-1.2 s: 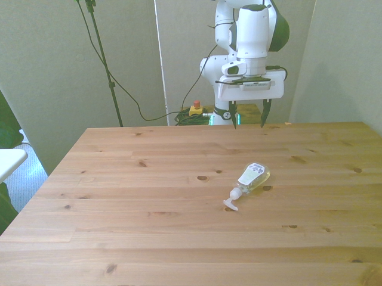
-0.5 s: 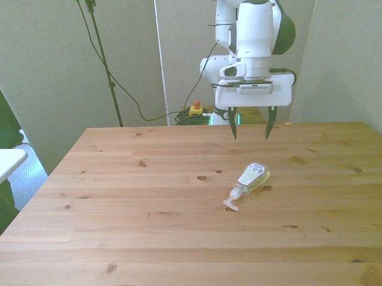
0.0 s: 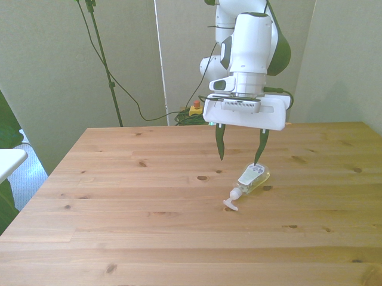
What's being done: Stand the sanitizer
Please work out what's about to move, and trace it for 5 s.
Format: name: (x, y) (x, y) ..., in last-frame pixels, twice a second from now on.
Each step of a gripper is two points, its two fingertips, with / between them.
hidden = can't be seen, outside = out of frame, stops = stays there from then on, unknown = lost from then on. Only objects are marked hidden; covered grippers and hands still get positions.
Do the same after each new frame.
clear sanitizer pump bottle: (249, 182) (249, 182) (249, 182) (249, 182) (248, 182) (243, 182) (242, 185) (244, 191) (245, 193) (245, 195) (245, 197)
robot gripper: (221, 160)/(255, 165) (215, 185)/(247, 195) (214, 195)/(245, 205) (215, 198)/(243, 207) (218, 199)/(236, 205) (221, 200)/(230, 203) (223, 193)/(230, 196) (224, 182)/(232, 185) (229, 178)/(238, 181) (234, 173)/(244, 177) (237, 169)/(251, 176)

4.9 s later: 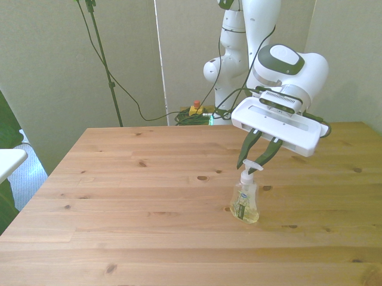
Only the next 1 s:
robot gripper: (238, 169)/(248, 174) (236, 170)/(260, 183) (241, 170)/(275, 184)

